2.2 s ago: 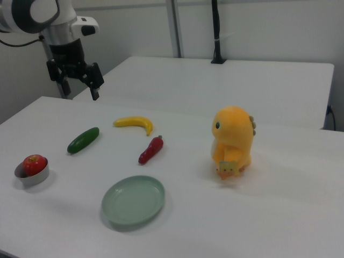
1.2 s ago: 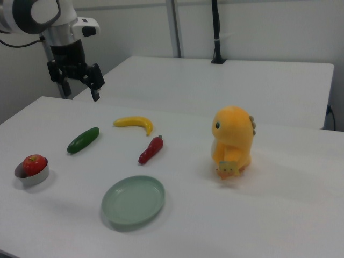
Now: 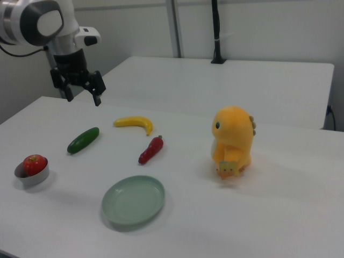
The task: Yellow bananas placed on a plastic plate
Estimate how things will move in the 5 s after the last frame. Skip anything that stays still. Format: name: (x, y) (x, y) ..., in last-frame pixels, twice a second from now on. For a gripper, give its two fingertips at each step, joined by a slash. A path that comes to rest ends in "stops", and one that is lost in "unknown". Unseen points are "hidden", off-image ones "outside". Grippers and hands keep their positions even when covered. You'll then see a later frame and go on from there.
gripper: (98, 104)/(73, 100) (108, 105)/(88, 98) (115, 102)/(114, 85) (130, 105)/(136, 85) (136, 116)/(140, 97) (131, 126)/(135, 108) (136, 128)/(138, 110) (141, 127)/(142, 114) (144, 128)/(145, 113) (149, 123)/(149, 118) (151, 124)/(151, 124)

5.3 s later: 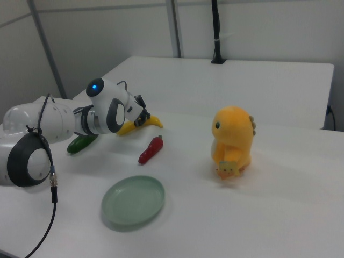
yellow banana: (140, 124) (139, 123) (137, 122) (136, 120) (135, 110) (125, 109) (111, 110) (115, 136) (122, 165) (124, 183) (126, 195)
gripper: (149, 118)/(149, 116) (136, 122)/(132, 107) (134, 125)/(129, 110) (131, 124)/(127, 117) (131, 118)/(127, 113) (119, 104)/(115, 100) (103, 110)/(98, 108) (100, 132)/(92, 131) (118, 167)/(108, 166) (123, 182)/(114, 181) (133, 183)/(106, 177)

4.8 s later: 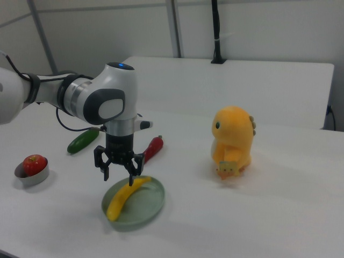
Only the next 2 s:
gripper: (130, 184)/(109, 180) (129, 171)/(101, 165) (124, 123)/(100, 114) (101, 98)/(81, 87) (86, 95)/(66, 84)

